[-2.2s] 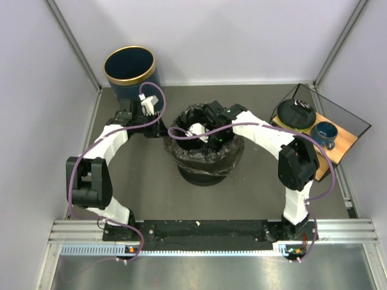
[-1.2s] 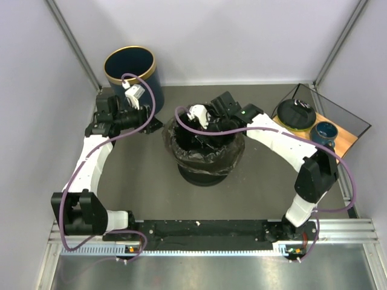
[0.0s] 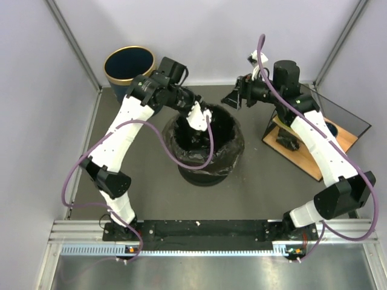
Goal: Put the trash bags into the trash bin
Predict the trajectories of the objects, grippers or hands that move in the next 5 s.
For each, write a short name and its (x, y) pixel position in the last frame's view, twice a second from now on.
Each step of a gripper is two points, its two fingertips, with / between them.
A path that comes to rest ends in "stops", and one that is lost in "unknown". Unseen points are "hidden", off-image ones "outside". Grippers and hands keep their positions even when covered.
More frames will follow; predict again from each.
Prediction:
robot's left gripper: (203, 104)/(202, 107) (206, 121)/(205, 122) (202, 131)/(201, 131) (201, 138)/(198, 140) (205, 125)/(199, 130) (173, 69)/(175, 86) (130, 59)/(139, 70) (133, 67)/(140, 76) (131, 58)/(140, 69) (134, 73)/(142, 85) (137, 90)/(140, 97)
robot's right gripper: (222, 100)/(233, 94) (220, 100)/(229, 97) (216, 103)/(224, 101) (215, 104)/(223, 102) (216, 106)/(223, 104) (216, 105)/(226, 100) (217, 107)/(228, 102) stops

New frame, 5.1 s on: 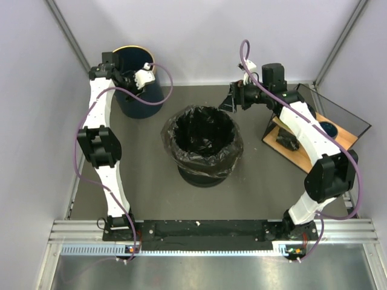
blue outer bin sleeve: (134, 83) (134, 84) (140, 89) (144, 95) (146, 91) (147, 84) (131, 71) (121, 70) (125, 96) (126, 123) (129, 137)
gold rim ring: (130, 65) (129, 68) (137, 74) (140, 79) (142, 78) (142, 74) (121, 62) (99, 74) (100, 103) (100, 134) (114, 142)
robot's left gripper: (137, 93)/(140, 100) (140, 99)/(142, 105) (146, 102)/(148, 109) (145, 97)/(150, 114) (147, 99)/(148, 107) (150, 106)/(150, 107) (136, 99)/(136, 100) (123, 107)/(124, 108) (128, 159)/(129, 160) (122, 167)/(122, 168) (120, 163)/(120, 164)
robot's right gripper: (219, 107)/(229, 102) (219, 107)/(229, 102) (219, 107)/(229, 102) (219, 107)/(229, 102) (219, 108)/(228, 102) (219, 108)/(229, 102) (221, 106)/(233, 99) (232, 99)/(248, 90) (235, 114)/(250, 107) (238, 115)/(252, 106) (227, 81)/(243, 65)

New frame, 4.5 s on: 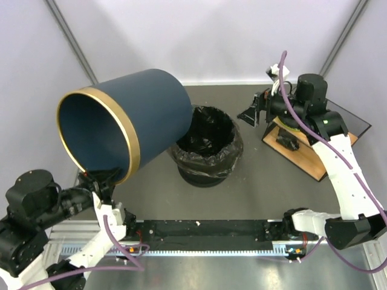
blue outer bin sleeve: (125, 124) (129, 138) (134, 146) (137, 143) (133, 140) (135, 147) (137, 152) (140, 156) stops
gold rim ring: (99, 137) (115, 143) (130, 146) (134, 141) (129, 139) (130, 145) (135, 148) (139, 151) (142, 154) (144, 156) (146, 158)
robot's left gripper: (122, 168)/(122, 169) (121, 165)/(121, 166) (133, 180)/(133, 180) (137, 177)/(137, 178) (130, 170)/(130, 171) (132, 178)/(132, 179) (135, 176)/(135, 179) (120, 159)/(126, 180) (97, 154)/(115, 170) (79, 139)/(105, 149) (76, 122)/(105, 125)
robot's right gripper: (238, 115)/(252, 105) (223, 79)/(240, 63) (166, 104)/(178, 86) (153, 125)/(162, 106) (156, 118)/(166, 99) (148, 130)/(157, 112) (149, 121)/(150, 119) (150, 123)/(150, 122) (149, 128)/(149, 127) (149, 128)/(149, 128) (151, 133)/(151, 133)

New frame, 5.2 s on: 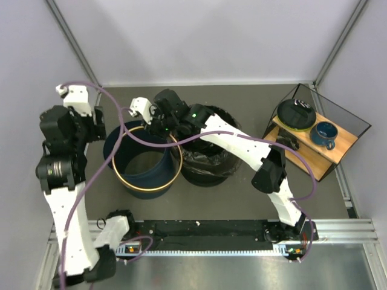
blue outer bin sleeve: (140, 159) (145, 159) (147, 160) (149, 160) (151, 161) (151, 158) (151, 159) (148, 161) (140, 159) (137, 135) (144, 98)
gold rim ring: (147, 159) (144, 151) (145, 150) (148, 151) (150, 152) (149, 149) (150, 148) (148, 150) (140, 147) (138, 124) (151, 90)
robot's left gripper: (78, 122)/(100, 122) (97, 144)/(108, 142) (102, 145)/(112, 145) (106, 145)/(116, 146) (107, 147)/(116, 147) (107, 148)/(117, 148) (107, 149)/(117, 150) (105, 147)/(114, 147) (99, 142)/(110, 140) (85, 133)/(102, 128) (87, 135)/(103, 129)
robot's right gripper: (151, 134)/(151, 133) (148, 124)/(148, 124) (147, 126)/(147, 126) (146, 129)/(148, 123) (145, 126)/(146, 121) (139, 122)/(142, 112) (144, 129)/(145, 120) (144, 128)/(144, 128) (141, 125)/(141, 124) (144, 102)/(144, 102) (162, 66)/(162, 65)

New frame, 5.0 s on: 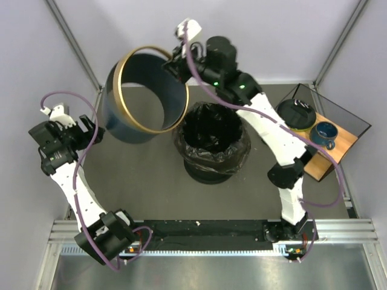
blue outer bin sleeve: (144, 98) (197, 80) (246, 122) (232, 116) (224, 111) (219, 107) (213, 140) (212, 144) (212, 144) stops
gold rim ring: (151, 89) (227, 80) (261, 121) (246, 102) (235, 90) (226, 84) (215, 81) (216, 98) (217, 111) (216, 119) (215, 124)
robot's left gripper: (87, 135)/(103, 129) (94, 136)/(110, 133) (103, 137)/(118, 137) (104, 140)/(119, 140) (103, 141)/(119, 141) (103, 142)/(119, 142) (106, 143)/(121, 144) (122, 125)/(135, 132) (132, 111)/(145, 119) (131, 114)/(145, 121) (131, 114)/(144, 121)
robot's right gripper: (163, 64)/(163, 64) (244, 37)/(244, 37) (281, 81)/(281, 81) (261, 78)/(261, 78) (253, 71)/(253, 71) (247, 70)/(247, 70) (238, 70)/(242, 68) (233, 89)/(233, 89) (233, 104)/(233, 104) (232, 108)/(233, 107) (228, 111)/(229, 110)

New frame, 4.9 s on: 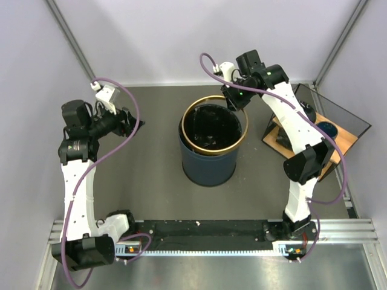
gold rim ring: (215, 125) (215, 119) (214, 120) (212, 125) (210, 131) stops
robot's left gripper: (131, 114)/(144, 121) (131, 115)/(145, 122) (132, 116)/(145, 123) (132, 118)/(145, 125) (131, 120)/(145, 126) (132, 120)/(145, 127) (134, 121)/(147, 128) (151, 118)/(160, 127) (180, 132)/(185, 139) (177, 129)/(184, 140) (149, 100)/(166, 114)
robot's right gripper: (229, 111)/(230, 109) (227, 110)/(227, 110) (225, 108)/(225, 108) (224, 111)/(224, 110) (220, 116)/(222, 113) (213, 108)/(218, 102) (208, 113)/(213, 107) (204, 114)/(213, 103) (219, 110)/(228, 103) (224, 119)/(230, 114) (231, 99)/(244, 92)

